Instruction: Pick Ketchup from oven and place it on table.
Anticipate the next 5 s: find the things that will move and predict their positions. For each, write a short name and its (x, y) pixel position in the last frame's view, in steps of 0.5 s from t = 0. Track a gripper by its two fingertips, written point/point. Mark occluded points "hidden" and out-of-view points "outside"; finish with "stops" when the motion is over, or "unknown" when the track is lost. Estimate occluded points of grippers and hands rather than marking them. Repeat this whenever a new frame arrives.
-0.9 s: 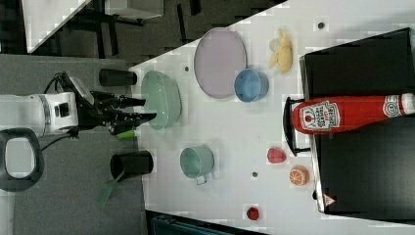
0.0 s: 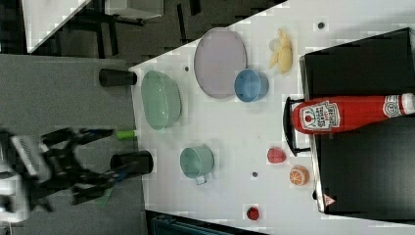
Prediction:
red plush ketchup bottle: (350, 114) (350, 114) (350, 114) (350, 114) (351, 110) (347, 105) (320, 97) (234, 96) (154, 100) (200, 113) (237, 124)
black two-finger robot gripper: (113, 132)/(137, 166) (227, 121)/(244, 165) (303, 107)/(313, 156) (318, 83)/(325, 131) (321, 88)/(327, 127) (317, 96)/(322, 128) (295, 89)/(301, 123) (218, 96)/(230, 122) (147, 108)/(164, 124) (192, 120)/(207, 135) (224, 127)/(236, 141)

